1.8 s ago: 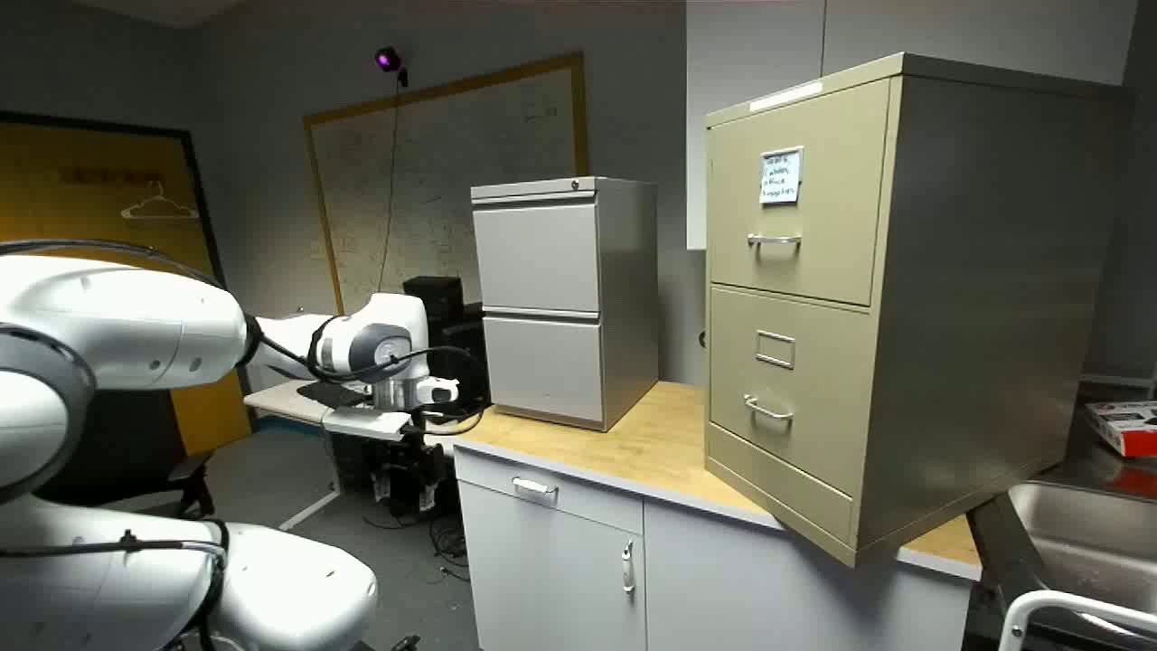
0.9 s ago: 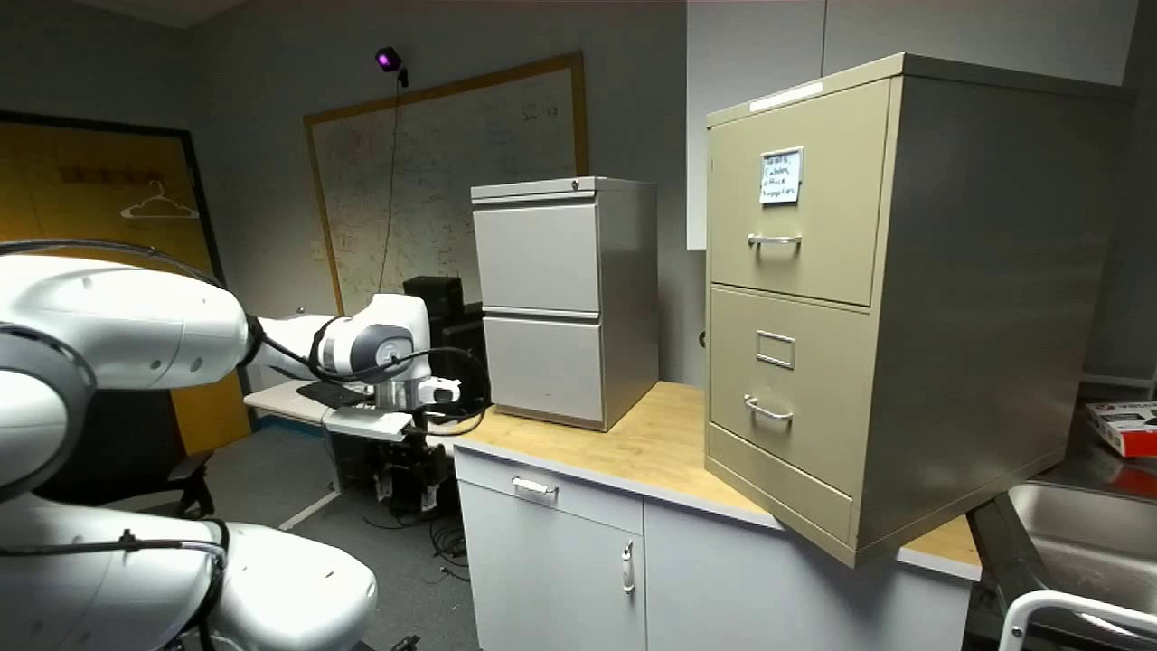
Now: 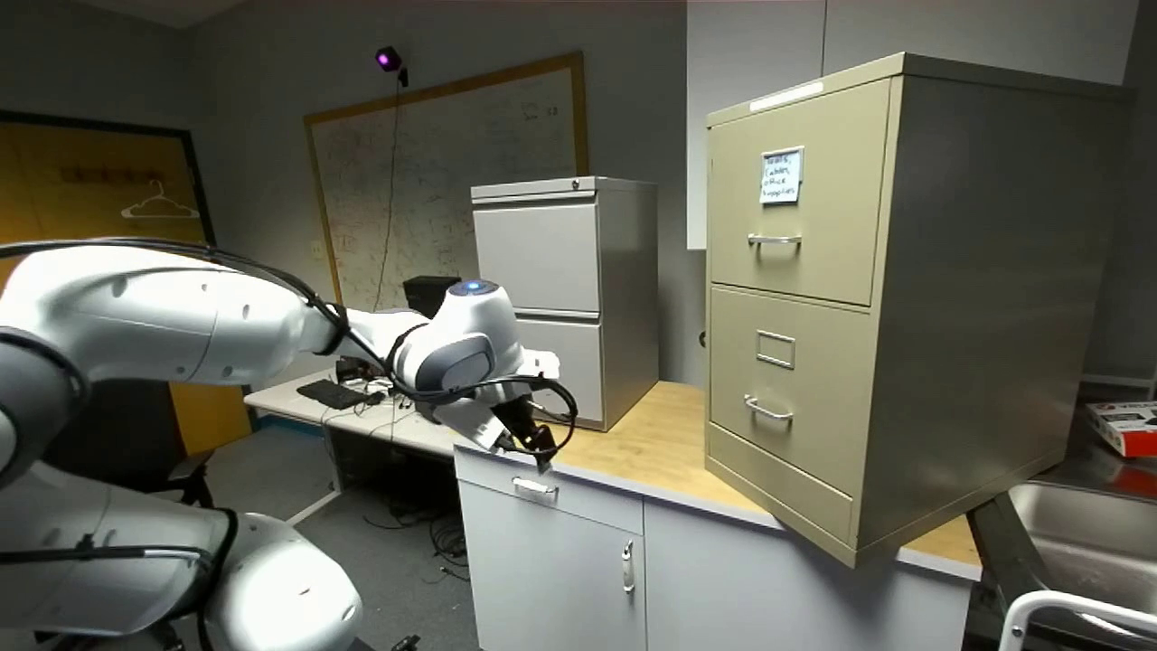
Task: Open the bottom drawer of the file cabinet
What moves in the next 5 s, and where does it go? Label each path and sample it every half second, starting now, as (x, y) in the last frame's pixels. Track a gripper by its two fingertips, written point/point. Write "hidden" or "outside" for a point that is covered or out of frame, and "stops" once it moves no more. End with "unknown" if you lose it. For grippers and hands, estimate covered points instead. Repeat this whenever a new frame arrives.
gripper: (545, 469)/(512, 448) (620, 455)/(582, 429) (670, 422)/(630, 394) (698, 404)/(660, 371) (721, 414)/(692, 372) (743, 435)/(725, 388) (757, 424)/(746, 376) (758, 440)/(752, 393) (774, 453)/(771, 406) (775, 437)/(774, 416) (772, 424)/(771, 417)

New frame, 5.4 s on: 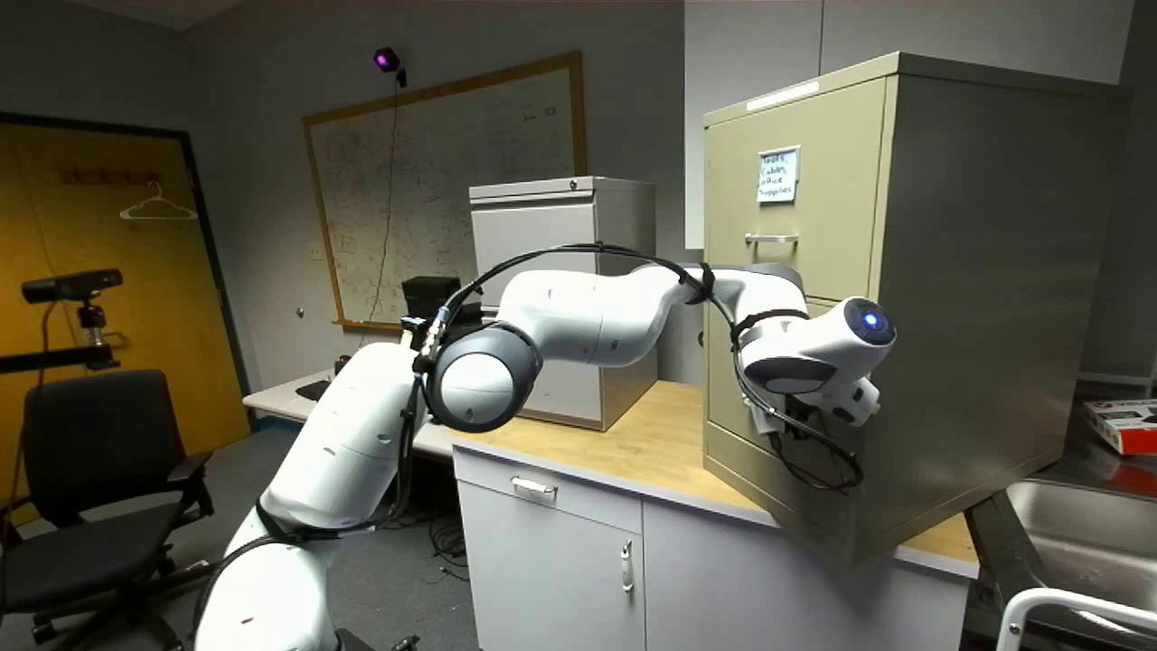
beige metal file drawer with silver handle: (783, 387) (783, 387) (783, 387) (783, 387) (783, 387) (783, 387) (781, 388) (771, 395) (753, 405) (728, 417) (703, 430)
gripper: (772, 426)/(771, 419) (775, 427)/(772, 421) (776, 428)/(773, 422) (778, 428)/(774, 422) (778, 427)/(775, 421) (777, 425)/(774, 419) (777, 425)/(774, 419) (756, 434)/(753, 428) (721, 446)/(717, 440) (668, 461)/(665, 454) (610, 478)/(606, 472)

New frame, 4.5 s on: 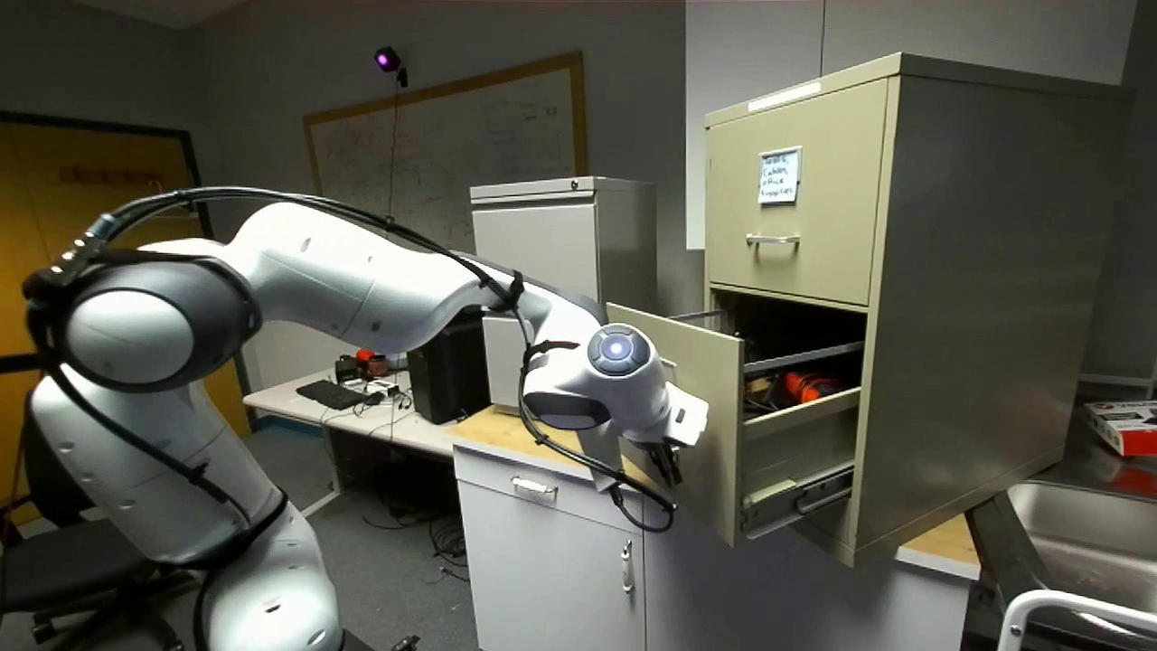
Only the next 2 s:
beige metal file drawer with silver handle: (727, 418) (701, 431) (693, 435) stops
gripper: (663, 461)/(660, 455) (606, 479)/(603, 473) (582, 493)/(574, 474) (582, 514)/(566, 469) (553, 480)/(538, 445)

